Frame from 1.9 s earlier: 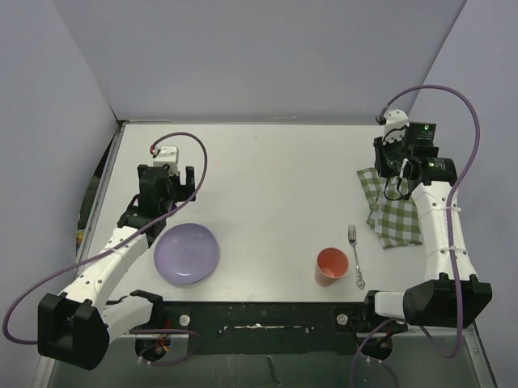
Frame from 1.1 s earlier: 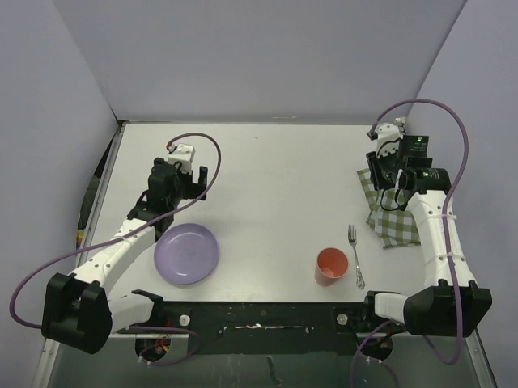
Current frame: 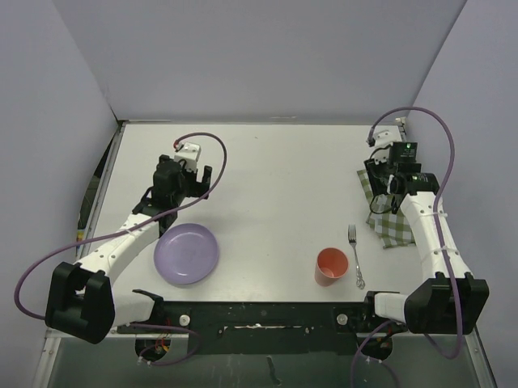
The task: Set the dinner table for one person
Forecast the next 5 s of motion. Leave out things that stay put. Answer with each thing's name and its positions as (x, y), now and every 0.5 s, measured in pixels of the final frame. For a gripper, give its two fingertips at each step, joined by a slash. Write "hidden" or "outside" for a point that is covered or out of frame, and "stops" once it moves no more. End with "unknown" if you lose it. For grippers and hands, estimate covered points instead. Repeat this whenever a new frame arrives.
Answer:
green checkered cloth: (392, 207) (392, 207) (392, 207) (392, 207) (392, 207) (392, 207) (392, 207) (392, 207) (393, 206) (357, 184) (337, 173)
robot's left gripper: (178, 172)/(207, 179) (177, 173)/(206, 179) (181, 176)/(209, 182) (190, 169)/(218, 175) (199, 163)/(226, 167) (214, 165)/(240, 171) (221, 166)/(247, 173) (222, 167)/(247, 174) (223, 167)/(248, 174) (227, 165)/(252, 172) (239, 159)/(263, 165)
robot's right gripper: (376, 186)/(390, 181) (383, 187)/(397, 183) (390, 184)/(408, 181) (377, 191)/(395, 190) (376, 197)/(393, 195) (376, 198)/(393, 195) (361, 192)/(377, 188) (375, 197)/(391, 194) (380, 203)/(383, 203) (369, 179)/(371, 178) (359, 148)/(361, 146)

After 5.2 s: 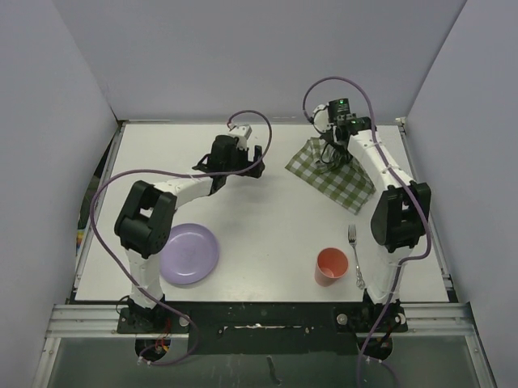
green checkered cloth: (333, 172) (323, 167) (332, 167) (328, 168) (326, 167) (327, 167) (329, 167) (313, 177) (278, 201) stops
robot's left gripper: (241, 161)/(264, 166) (246, 159)/(268, 165) (287, 150)/(303, 160) (278, 167)/(294, 176) (291, 113)/(307, 121) (277, 152)/(295, 160) (290, 164)/(292, 165) (275, 182)/(276, 182) (220, 192)/(243, 194) (218, 187)/(243, 188) (169, 174)/(197, 169)
robot's right gripper: (347, 147)/(348, 146) (335, 142)/(344, 127) (369, 139)/(371, 138) (370, 148)/(373, 146) (383, 158)/(387, 156) (384, 161)/(387, 158) (383, 160)/(387, 158) (370, 159)/(373, 157) (351, 168)/(360, 157) (308, 187)/(313, 172) (272, 212)/(275, 197)

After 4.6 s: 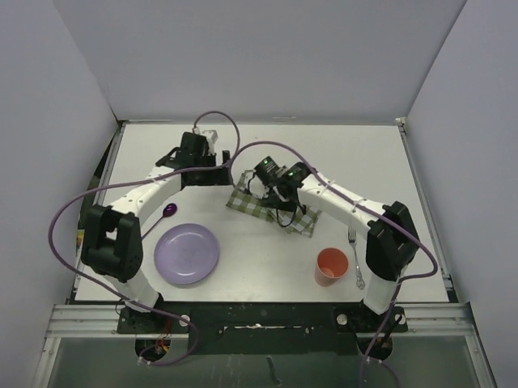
green checkered cloth: (276, 202) (275, 202) (274, 202) (274, 201) (273, 199) (273, 194) (273, 185) (274, 176) stops
robot's left gripper: (206, 182)/(232, 181) (167, 177)/(195, 173) (160, 179)/(189, 176) (165, 182)/(193, 179) (169, 181)/(197, 178) (177, 181)/(204, 178) (187, 185)/(212, 182) (196, 181)/(220, 182) (202, 171)/(227, 173) (203, 152)/(232, 160) (216, 142)/(243, 148)
robot's right gripper: (293, 202)/(296, 187) (270, 215)/(273, 201) (265, 224)/(268, 210) (269, 216)/(271, 202) (279, 203)/(281, 195) (282, 167)/(283, 165) (296, 148)/(297, 143) (314, 143)/(319, 128) (323, 149)/(333, 136) (325, 156)/(329, 152) (334, 144)/(336, 143)

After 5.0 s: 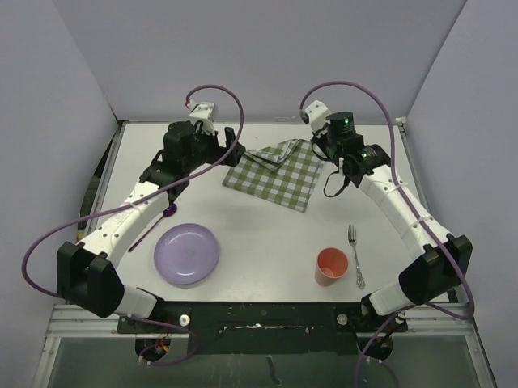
green checkered cloth: (276, 174) (276, 174) (276, 174) (276, 174) (275, 175) (270, 177) (257, 179) stops
robot's left gripper: (218, 142)/(245, 147) (247, 172)/(248, 172) (276, 173)/(278, 173) (256, 184)/(257, 184) (283, 198)/(284, 198) (253, 202)/(253, 202) (216, 174)/(221, 171) (226, 189)/(239, 183) (219, 205)/(232, 198) (178, 205)/(190, 198) (182, 179)/(196, 174)
robot's right gripper: (333, 144)/(336, 142) (333, 163)/(339, 158) (340, 162)/(346, 157) (336, 174)/(341, 170) (341, 174)/(346, 170) (342, 173)/(347, 170) (335, 173)/(349, 161) (291, 148)/(300, 134) (297, 150)/(306, 137) (287, 156)/(297, 141) (253, 153)/(266, 135)

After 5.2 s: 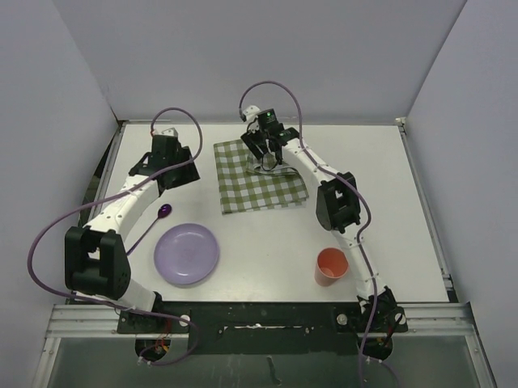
green checkered cloth: (257, 179) (257, 179) (257, 179) (257, 178) (257, 177) (262, 179) (271, 182) (279, 177) (284, 174) stops
robot's left gripper: (182, 180)/(197, 175) (181, 183)/(195, 179) (182, 192)/(197, 187) (186, 195)/(201, 190) (189, 194)/(203, 189) (196, 189)/(209, 185) (231, 189)/(243, 188) (232, 189)/(244, 188) (234, 188)/(246, 188) (236, 186)/(247, 185) (251, 164)/(262, 163)
robot's right gripper: (256, 151)/(271, 138) (222, 155)/(236, 140) (226, 155)/(239, 138) (233, 149)/(246, 131) (240, 151)/(252, 136) (261, 146)/(265, 142) (270, 159)/(279, 145) (292, 154)/(302, 140) (305, 146)/(316, 131) (326, 142)/(333, 134) (300, 131)/(309, 121)

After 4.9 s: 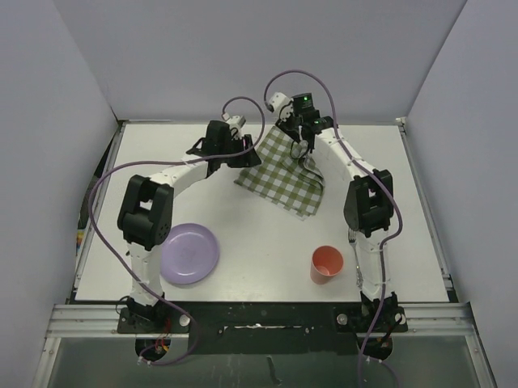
green checkered cloth: (284, 174) (284, 174) (284, 174) (286, 174) (290, 174) (283, 174) (282, 174) (282, 174) (282, 174) (280, 175) (263, 180)
robot's left gripper: (250, 162)/(260, 162) (251, 178)/(260, 176) (249, 179)/(258, 177) (249, 179)/(258, 177) (248, 178)/(257, 177) (200, 159)/(215, 155) (218, 160)/(233, 157) (232, 162)/(247, 159) (221, 152)/(238, 150) (217, 164)/(234, 162) (217, 170)/(233, 167)
robot's right gripper: (296, 131)/(305, 120) (295, 138)/(307, 125) (274, 160)/(286, 147) (302, 163)/(312, 151) (331, 155)/(343, 142) (329, 153)/(333, 149) (334, 159)/(339, 155) (336, 165)/(339, 162) (324, 157)/(325, 156) (324, 170)/(325, 169) (293, 195)/(294, 193)

